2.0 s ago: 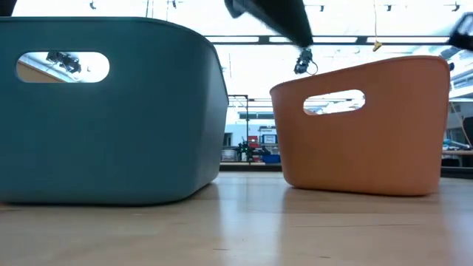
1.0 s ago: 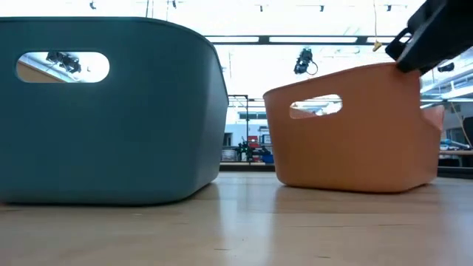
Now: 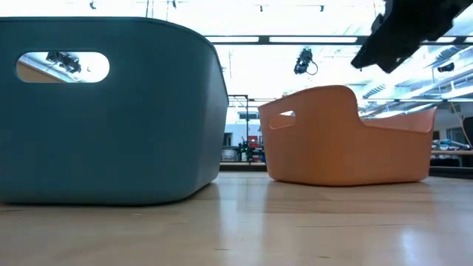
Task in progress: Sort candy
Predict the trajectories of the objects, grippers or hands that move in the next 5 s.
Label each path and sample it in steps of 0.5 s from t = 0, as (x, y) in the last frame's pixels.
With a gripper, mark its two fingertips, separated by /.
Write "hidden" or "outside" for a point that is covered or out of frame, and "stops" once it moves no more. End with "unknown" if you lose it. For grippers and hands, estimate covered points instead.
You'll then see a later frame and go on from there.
orange plastic bin: (345, 138) (345, 138) (345, 138) (345, 138) (344, 138) (333, 140) (317, 143) stops
robot's right gripper: (353, 68)/(353, 68) (369, 58)/(369, 58) (376, 90)/(376, 90) (402, 107)/(402, 107) (417, 118)/(417, 118) (417, 118)/(417, 118) (418, 117)/(418, 117) (398, 97)/(398, 97) (349, 85)/(349, 85) (334, 99)/(334, 99) (336, 120)/(336, 120)

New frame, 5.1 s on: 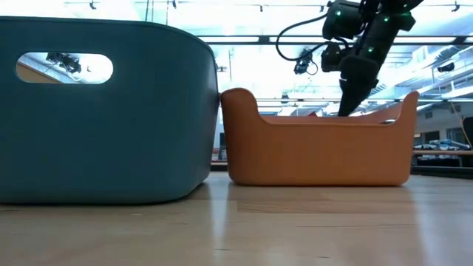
teal plastic bin: (97, 111) (90, 109) (83, 107) (78, 106) stops
orange plastic bin: (319, 143) (335, 142) (350, 140) (365, 139) (376, 137) (388, 135) (395, 134) (395, 134) (395, 131) (392, 123) (384, 118)
robot's right gripper: (339, 120)/(339, 120) (374, 110)/(374, 110) (404, 103)/(404, 103) (468, 80)/(468, 80) outside outside outside outside outside outside outside

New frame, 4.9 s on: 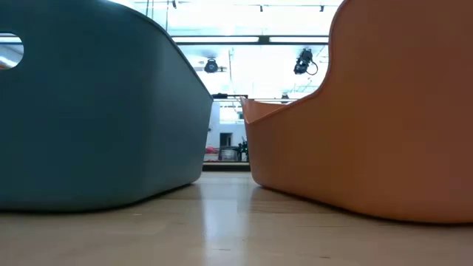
orange plastic bin: (384, 118) (384, 118) (384, 118) (384, 118) (384, 118) (379, 116) (368, 113) (359, 112) (358, 112) (352, 110) (345, 109)
robot's left gripper: outside outside outside (31, 68)/(31, 68) (62, 66)/(62, 66) outside outside outside outside outside outside
robot's right gripper: outside outside outside outside outside (464, 97)/(464, 97) (415, 100)/(415, 100) (406, 100)/(406, 100) outside (454, 54)/(454, 54) (472, 32)/(472, 32)

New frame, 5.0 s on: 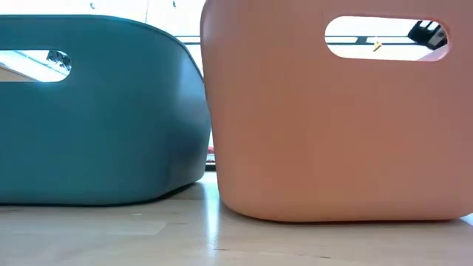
orange plastic bin: (345, 109) (345, 109) (333, 106) (317, 110) (311, 112) (311, 112) (310, 112) (308, 111) (305, 111) stops
robot's right gripper: (472, 32)/(472, 32) outside outside (440, 76)/(440, 76) outside (439, 88)/(439, 88) (401, 93)/(401, 93) (398, 85)/(398, 85) (388, 115)/(388, 115) (369, 120)/(369, 120) (379, 102)/(379, 102)

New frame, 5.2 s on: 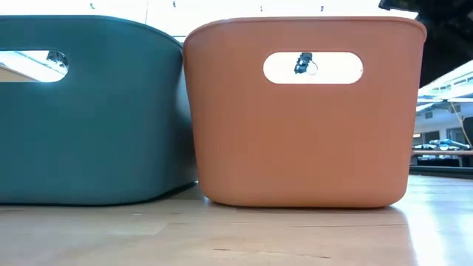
teal plastic bin: (83, 110) (83, 110) (85, 111) (85, 112) (85, 114) (87, 116) (89, 118) stops
orange plastic bin: (304, 111) (304, 111) (304, 111) (295, 115) (290, 118) stops
robot's left gripper: outside (40, 58)/(40, 58) (74, 85)/(74, 85) (95, 77)/(95, 77) (133, 81)/(133, 81) (149, 45)/(149, 45) outside outside outside outside outside
robot's right gripper: (388, 103)/(388, 103) outside outside (411, 50)/(411, 50) (403, 73)/(403, 73) (403, 73)/(403, 73) (430, 57)/(430, 57) (432, 53)/(432, 53) (432, 50)/(432, 50) (430, 49)/(430, 49) (427, 50)/(427, 50)

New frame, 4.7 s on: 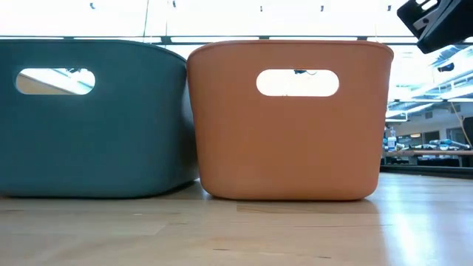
teal plastic bin: (90, 119) (90, 119) (90, 119) (90, 119) (90, 119) (90, 119) (92, 119) (104, 119) (132, 120) (165, 120) (178, 121)
orange plastic bin: (289, 119) (289, 119) (289, 119) (289, 119) (289, 119) (289, 119) (290, 119) (302, 119) (326, 120) (355, 121) (366, 121)
pale yellow plastic bin: (0, 122) (0, 122) (0, 122) (0, 122) (0, 122) (0, 122) (1, 122) (5, 121) (16, 120) (33, 118) (43, 117)
robot's left gripper: outside outside outside outside outside (4, 74)/(4, 74) (21, 89)/(21, 89) (44, 91)/(44, 91) (71, 94)/(71, 94) (99, 95)/(99, 95) (94, 84)/(94, 84)
robot's right gripper: (427, 50)/(427, 50) (423, 52)/(423, 52) (427, 49)/(427, 49) (434, 42)/(434, 42) (434, 42)/(434, 42) (433, 40)/(433, 40) (433, 40)/(433, 40) (432, 39)/(432, 39) (432, 39)/(432, 39) (425, 39)/(425, 39) (389, 31)/(389, 31)

